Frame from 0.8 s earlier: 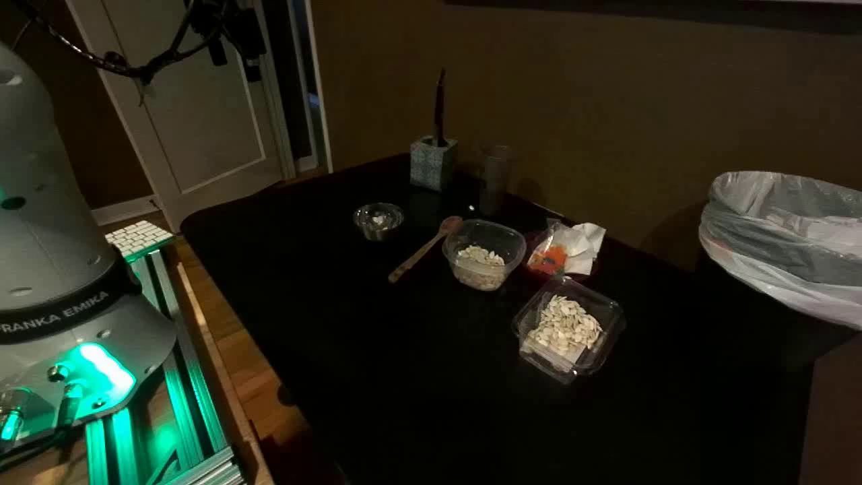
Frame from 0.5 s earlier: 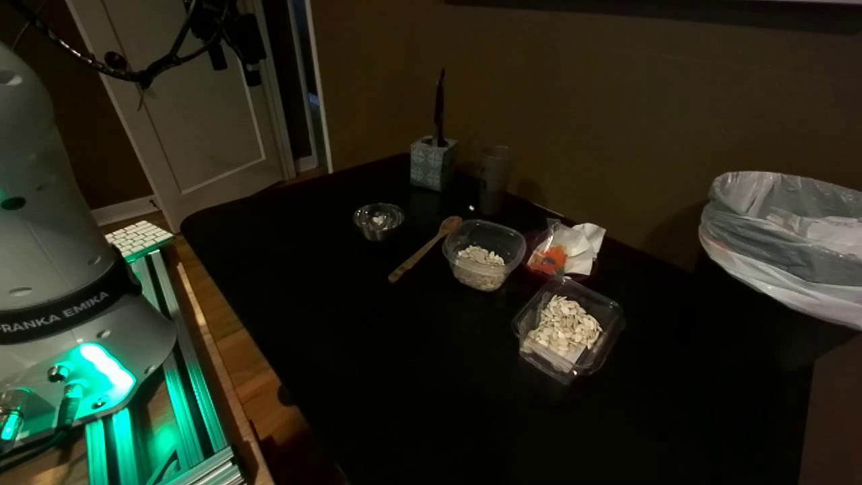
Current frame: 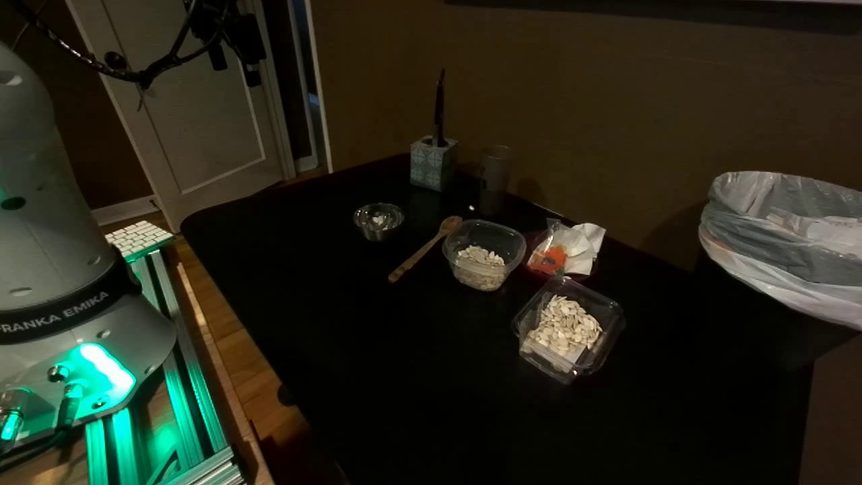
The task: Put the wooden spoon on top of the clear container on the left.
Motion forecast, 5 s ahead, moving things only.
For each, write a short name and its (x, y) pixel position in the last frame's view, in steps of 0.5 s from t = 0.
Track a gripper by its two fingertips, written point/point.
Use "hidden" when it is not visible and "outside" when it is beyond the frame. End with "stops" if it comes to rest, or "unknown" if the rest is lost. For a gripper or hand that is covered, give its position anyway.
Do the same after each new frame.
gripper: (256, 85)/(225, 71) (256, 85)/(225, 71) (272, 83)/(243, 68) (373, 122)/(350, 105) (384, 132)/(361, 114) (404, 162)/(383, 140) (415, 185)/(394, 164) (422, 194)/(402, 173) (435, 221)/(420, 197) (434, 230)/(417, 210) (440, 241)/(422, 222)

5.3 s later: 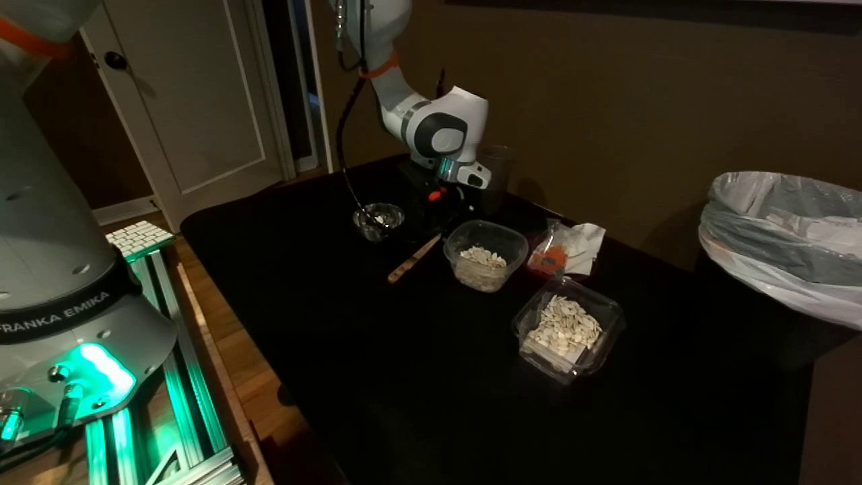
wooden spoon: (427, 248) (425, 247) (423, 234) (422, 215) (429, 201) (443, 204) (456, 215) (468, 228) (477, 229) (487, 234) (487, 241)
gripper: (442, 246)/(426, 228) (441, 243)/(434, 236) (441, 232)/(438, 229) (435, 215)/(431, 213) (444, 193)/(439, 191) (459, 200)/(453, 199) (485, 227)/(479, 225) (488, 229)/(483, 227) (496, 225)/(490, 223) (504, 231)/(498, 229) (504, 229)/(497, 227)

